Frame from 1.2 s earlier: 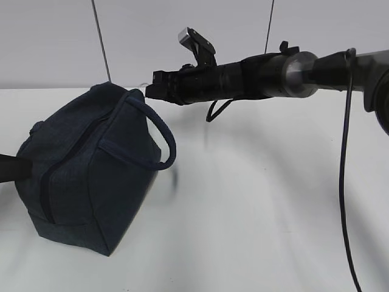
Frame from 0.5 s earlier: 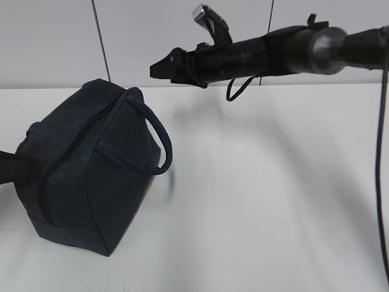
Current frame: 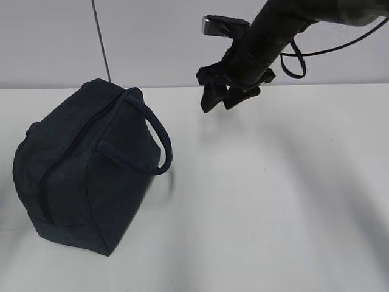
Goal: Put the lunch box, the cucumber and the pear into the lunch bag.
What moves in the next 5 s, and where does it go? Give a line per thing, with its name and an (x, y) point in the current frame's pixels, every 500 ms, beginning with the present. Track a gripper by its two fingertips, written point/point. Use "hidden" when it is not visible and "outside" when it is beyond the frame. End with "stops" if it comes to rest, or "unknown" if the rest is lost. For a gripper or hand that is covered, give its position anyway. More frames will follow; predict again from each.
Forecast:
robot's right gripper: (205, 108)/(224, 106) (232, 152)/(253, 144) (366, 201)/outside (314, 140)/outside outside stops

